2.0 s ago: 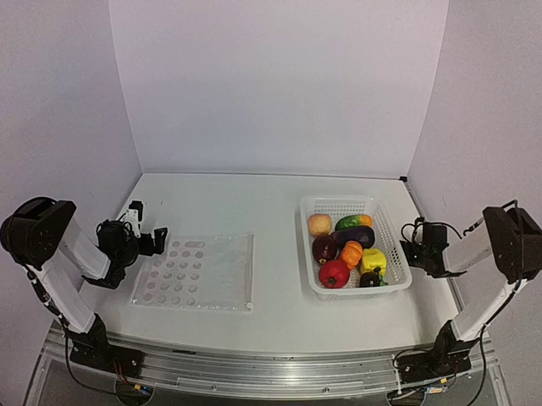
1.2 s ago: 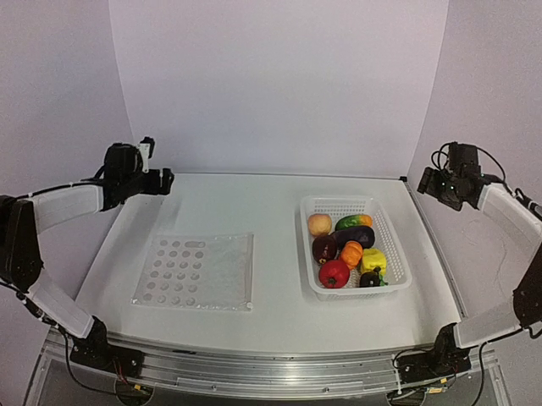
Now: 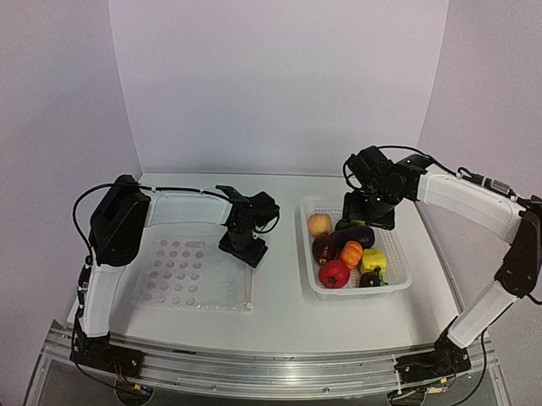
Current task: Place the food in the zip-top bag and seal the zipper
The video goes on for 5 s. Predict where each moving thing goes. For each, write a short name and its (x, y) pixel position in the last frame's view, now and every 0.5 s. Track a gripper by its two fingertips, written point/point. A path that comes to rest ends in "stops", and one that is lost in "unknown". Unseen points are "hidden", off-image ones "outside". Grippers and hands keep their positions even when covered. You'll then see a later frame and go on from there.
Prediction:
clear zip-top bag: (196, 271) (194, 269) (200, 250) (212, 223) (222, 215) (243, 156) (238, 181) (241, 183) stops
small orange pumpkin: (351, 255) (351, 255) (351, 255) (351, 255) (351, 255) (351, 255) (351, 255) (351, 255) (350, 255) (350, 253) (339, 216)
robot's left gripper: (233, 252)/(254, 264) (242, 260)/(244, 261) (237, 228)/(237, 228) (235, 202)/(236, 202) (235, 185)/(236, 185) (222, 130)/(223, 131) (233, 162)/(234, 162) (241, 163)/(242, 163) (244, 163)/(244, 164) stops
robot's right gripper: (346, 218)/(374, 223) (345, 218)/(374, 223) (285, 192)/(312, 200) (245, 211)/(266, 221) (257, 212)/(257, 212) (271, 172)/(271, 172) (258, 204)/(284, 209) (331, 210)/(363, 227) (343, 240)/(369, 249) (346, 249)/(358, 253) (335, 189)/(348, 193)

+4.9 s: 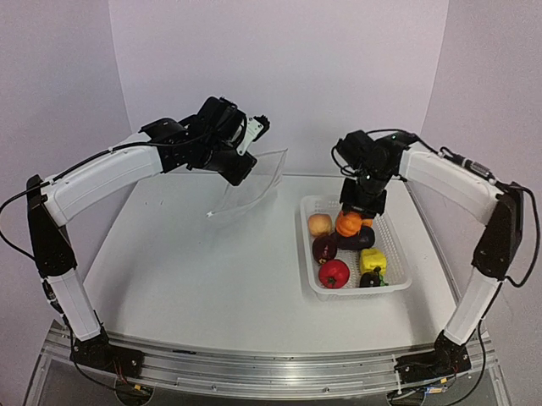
clear zip-top bag: (243, 183) (250, 188) (263, 189) (263, 194) (261, 194) (254, 176) (253, 184) (253, 186) (253, 186) (253, 186) (258, 190)
small orange pumpkin: (349, 222) (273, 180) (266, 178) (263, 207) (264, 224) (249, 206) (246, 216) (246, 217) (246, 217) (247, 219) (251, 222)
dark red apple: (324, 250) (324, 250) (324, 250) (324, 250) (324, 250) (324, 250) (324, 250) (326, 250) (330, 186) (287, 155) (266, 166)
robot's left gripper: (244, 164)/(245, 165) (250, 162)/(251, 163) (255, 160)/(256, 160) (263, 152)/(264, 152) (244, 145)/(245, 146) (241, 137)/(241, 137) (244, 151)/(245, 151) (244, 152)/(245, 152) (245, 153)/(246, 153) (248, 155)/(249, 155) (251, 152)/(252, 152)
robot's right gripper: (346, 213)/(358, 217) (278, 171)/(291, 176) (267, 173)/(279, 179) (258, 164)/(284, 170) (252, 143)/(286, 146) (334, 177)/(366, 191) (319, 236)/(348, 243) (315, 247)/(336, 252) (325, 201)/(349, 207) (265, 120)/(288, 135) (255, 154)/(277, 168)

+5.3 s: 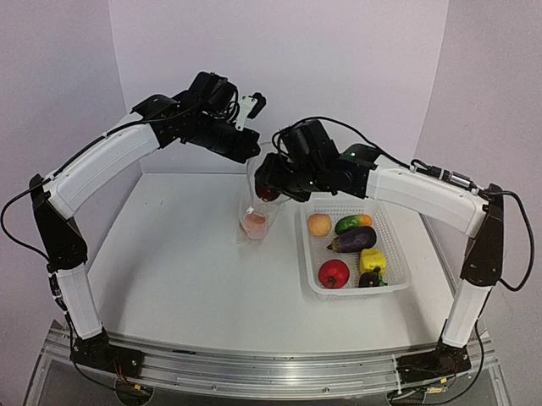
clear zip-top bag: (263, 195) (261, 191) (251, 184) (247, 182) (246, 182) (246, 182) (246, 182) (247, 180) (253, 181) stops
small orange pumpkin: (255, 225) (260, 225) (250, 223) (245, 222) (245, 222) (245, 222) (245, 222) (241, 219) (244, 221) (250, 225) (249, 223)
dark red apple: (268, 185) (256, 199) (247, 211) (242, 210) (242, 210) (242, 210) (242, 210) (240, 210) (245, 213) (250, 217) (248, 216)
peach: (319, 225) (319, 225) (319, 225) (319, 225) (320, 225) (325, 202) (299, 149) (256, 145) (252, 184) (248, 211) (242, 209)
robot's left gripper: (257, 152)/(258, 153) (246, 147)/(246, 147) (238, 143)/(238, 143) (235, 146)/(236, 147) (235, 147)/(236, 147) (235, 147)/(236, 147) (236, 147)/(237, 148) (234, 147)/(235, 147) (245, 144)/(246, 144) (243, 144)/(244, 144) (238, 143)/(239, 143)
robot's right gripper: (258, 174)/(282, 185) (253, 151)/(289, 161) (332, 132)/(366, 150) (314, 209)/(341, 220) (311, 216)/(335, 227) (316, 220)/(332, 226) (289, 131)/(308, 141) (244, 142)/(259, 157) (243, 154)/(267, 169) (239, 134)/(273, 146) (359, 122)/(390, 146)

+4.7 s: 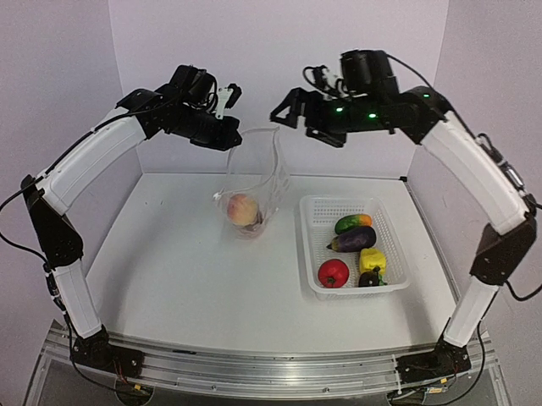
small orange pumpkin: (249, 223) (249, 223) (250, 226) (250, 225) (250, 225) (250, 225) (250, 225) (249, 225) (245, 223) (247, 234) (234, 222)
purple eggplant: (354, 240) (354, 240) (354, 240) (354, 241) (354, 241) (336, 217) (272, 128) (242, 119) (271, 133) (263, 146) (260, 172)
robot's right gripper: (274, 115)/(308, 131) (358, 177)/(391, 193) (356, 217)/(383, 229) (349, 232)/(372, 242) (349, 235)/(369, 244) (344, 215)/(367, 224) (270, 120)/(296, 124) (225, 123)/(253, 110) (265, 136)/(289, 124) (256, 153)/(278, 140) (253, 164)/(284, 150)

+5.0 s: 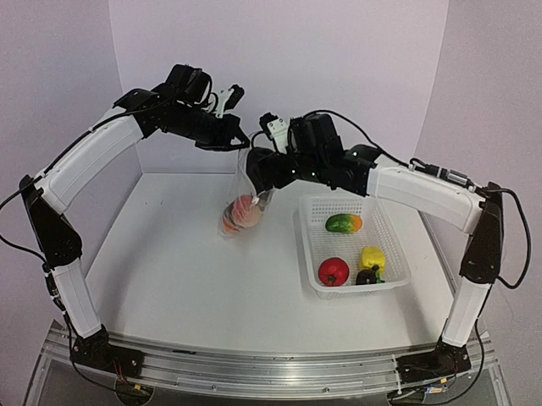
clear zip-top bag: (250, 188) (253, 189) (239, 187) (234, 187) (235, 187) (235, 188) (235, 188) (235, 188) stops
small orange pumpkin: (234, 222) (251, 239) (228, 234) (220, 233) stops
dark red apple: (240, 216) (251, 228) (230, 221) (222, 220) (223, 222) (223, 222) (223, 222) (223, 222) (223, 222) (225, 224) (227, 224)
peach: (246, 211) (250, 219) (234, 216) (226, 216) (224, 217) (224, 217) (224, 217) (224, 217) (225, 218) (228, 221) (229, 222)
purple eggplant: (260, 172) (255, 190) (239, 199) (235, 203) (239, 205) (240, 206) stops
yellow bell pepper: (372, 260) (372, 260) (372, 260) (374, 259) (374, 259) (371, 258) (362, 199) (268, 142) (243, 150) (244, 179) (246, 195)
dark mangosteen: (368, 278) (368, 278) (368, 278) (369, 278) (370, 278) (369, 278) (370, 277) (377, 275) stops
robot's left gripper: (247, 145)/(248, 145) (234, 137)/(234, 137) (225, 138)/(226, 138) (225, 140)/(226, 140) (226, 141)/(227, 141) (226, 141)/(227, 141) (226, 141)/(227, 141) (228, 142)/(228, 142) stops
robot's right gripper: (254, 169)/(283, 154) (265, 122)/(300, 120) (346, 198)/(379, 196) (359, 251)/(391, 248) (361, 261)/(388, 260) (364, 263)/(380, 262) (355, 217)/(374, 220) (258, 133)/(277, 141) (231, 160)/(249, 167) (230, 159)/(263, 166) (273, 141)/(311, 145)

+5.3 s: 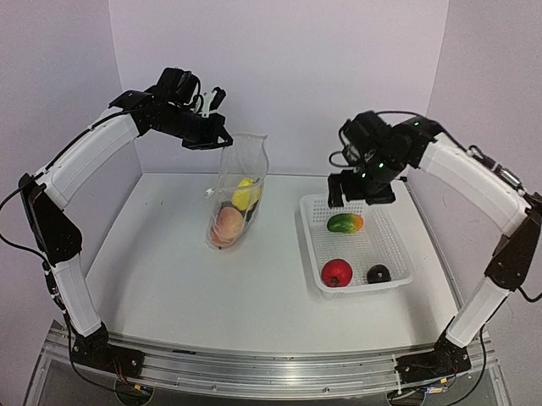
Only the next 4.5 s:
white plastic basket: (356, 244) (356, 244) (355, 244) (351, 243) (345, 243) stops
red tomato: (336, 272) (337, 273) (335, 268) (327, 259) (320, 250) (275, 144) (241, 152) (242, 169) (242, 186) (241, 197)
dark mangosteen: (379, 274) (379, 274) (377, 274) (373, 274) (365, 276) stops
robot's right gripper: (329, 205)/(366, 203) (330, 269)/(362, 263) (324, 270)/(347, 268) (317, 262)/(338, 265) (308, 250)/(327, 256) (279, 144)/(302, 146) (232, 161)/(253, 164) (234, 172)/(264, 174) (242, 138)/(274, 143) (316, 189)/(342, 175)

